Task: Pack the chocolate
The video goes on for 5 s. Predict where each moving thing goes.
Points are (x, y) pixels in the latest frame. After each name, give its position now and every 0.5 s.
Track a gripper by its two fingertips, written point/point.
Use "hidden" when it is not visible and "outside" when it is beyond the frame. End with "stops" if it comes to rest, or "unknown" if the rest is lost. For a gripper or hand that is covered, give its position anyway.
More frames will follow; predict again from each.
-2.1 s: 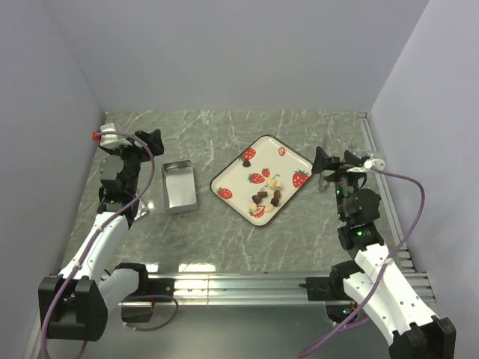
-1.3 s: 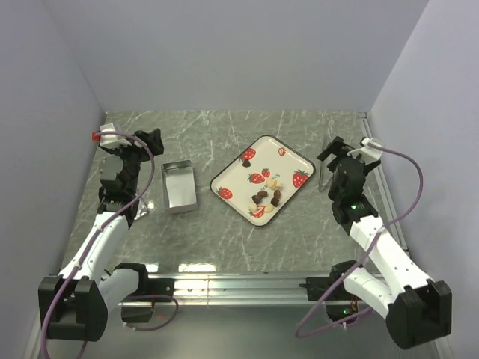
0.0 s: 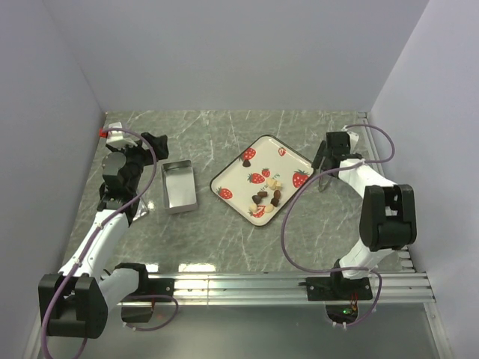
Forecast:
metal tongs: (326, 166) (326, 166) (327, 166) (328, 166) (329, 166) (328, 163) (323, 159) (310, 161) (292, 173) (280, 193) (281, 201)
robot's right gripper: (321, 167)/(343, 176) (319, 171)/(340, 179) (322, 171)/(343, 180) (321, 173)/(341, 182) (322, 170)/(338, 177) (322, 174)/(332, 178) (320, 164)/(329, 167) (313, 161)/(323, 163) (287, 181)/(295, 181) (285, 202)/(293, 201) (288, 207)/(296, 205)

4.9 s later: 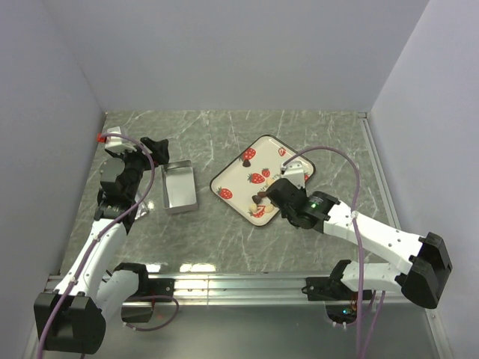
metal tongs: (281, 200) (281, 203) (281, 203) (281, 203) (277, 191) (250, 176) (208, 182) (197, 185) (195, 185) (230, 181) (258, 176)
white chocolate piece: hidden hidden hidden hidden hidden (240, 159) (192, 166) (179, 173) (168, 192) stops
robot's right gripper: (288, 206)/(296, 205) (284, 209)/(292, 208) (284, 211)/(292, 209) (287, 210)/(293, 209) (283, 197)/(289, 195) (239, 175)/(246, 173) (212, 191)/(217, 187) (201, 195)/(207, 190) (199, 194)/(206, 188) (232, 189)/(238, 185) (260, 177)/(268, 175)

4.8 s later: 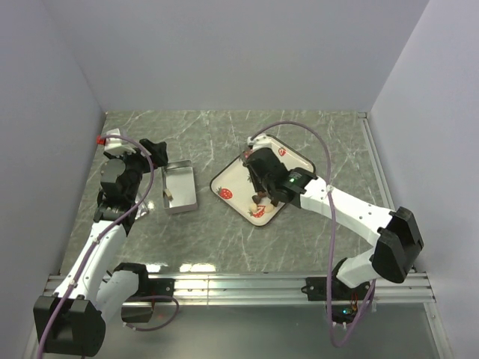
metal tongs: (258, 174) (258, 179) (258, 181) (257, 180) (257, 180) (254, 179) (242, 178) (219, 188) (208, 196) (205, 199) (224, 196)
round dark chocolate: (246, 163) hidden hidden hidden hidden hidden hidden (201, 172) (186, 187) (182, 200) (181, 202)
robot's right gripper: (256, 180)/(264, 177) (258, 182)/(267, 179) (256, 183)/(265, 180) (256, 185)/(265, 181) (257, 186)/(263, 184) (257, 183)/(263, 181) (246, 190)/(252, 187) (221, 196)/(227, 192) (210, 206)/(216, 201) (208, 208)/(216, 201) (220, 205)/(229, 199)

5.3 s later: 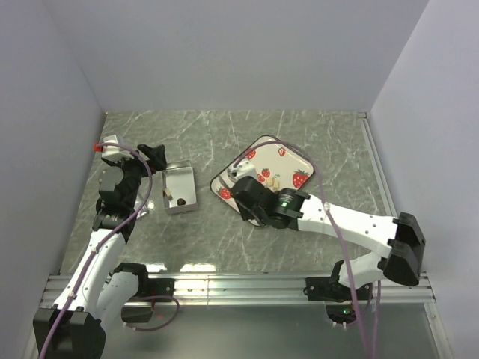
metal tongs: (244, 194) (274, 192) (288, 198) (289, 198) (286, 199) (285, 203) (285, 202) (280, 198) (239, 196) (201, 195) (199, 197)
white chocolate piece: (277, 184) hidden hidden (277, 184) hidden hidden hidden (272, 179) (226, 179) (184, 180) (180, 191)
robot's right gripper: (242, 206)/(252, 201) (275, 201)/(285, 198) (288, 207)/(298, 206) (287, 203)/(297, 202) (283, 205)/(293, 204) (285, 208)/(293, 207) (286, 209)/(292, 208) (282, 205)/(288, 204) (236, 194)/(242, 192) (205, 203)/(210, 199) (200, 207)/(207, 200)

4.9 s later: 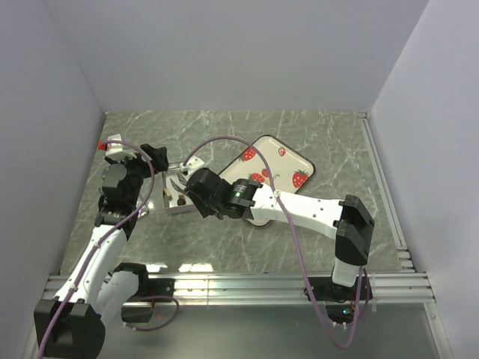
metal tongs: (197, 196) (207, 198) (252, 191) (272, 196) (274, 198) (275, 199) (276, 201) (275, 197) (247, 180) (229, 184) (211, 188)
white chocolate piece: (270, 182) (270, 182) (270, 182) hidden hidden hidden hidden hidden (234, 159) hidden hidden
robot's right gripper: (200, 206)/(207, 200) (209, 207)/(216, 202) (249, 203)/(258, 200) (270, 202)/(280, 200) (277, 205)/(287, 204) (276, 206)/(286, 205) (277, 207)/(284, 206) (277, 203)/(284, 202) (248, 188)/(255, 185) (207, 195)/(213, 192) (199, 201)/(206, 196)

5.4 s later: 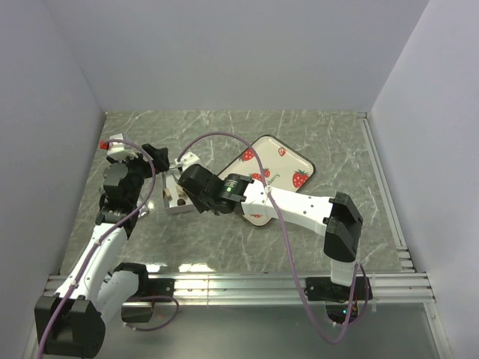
metal tongs: (195, 191) (228, 196) (261, 208) (270, 218) (270, 224) (268, 227) (267, 228) (267, 228) (264, 223) (238, 210) (203, 196)
white chocolate piece: hidden hidden (253, 207) (253, 207) (253, 207) (253, 207) (253, 207) (253, 207) (251, 202) (222, 191) (185, 179)
robot's right gripper: (199, 201)/(206, 195) (230, 208)/(239, 203) (262, 215)/(271, 212) (268, 227)/(278, 224) (269, 233)/(278, 230) (267, 235)/(275, 232) (267, 237)/(276, 233) (268, 236)/(277, 232) (268, 232)/(275, 229) (243, 210)/(250, 206) (206, 201)/(211, 196)

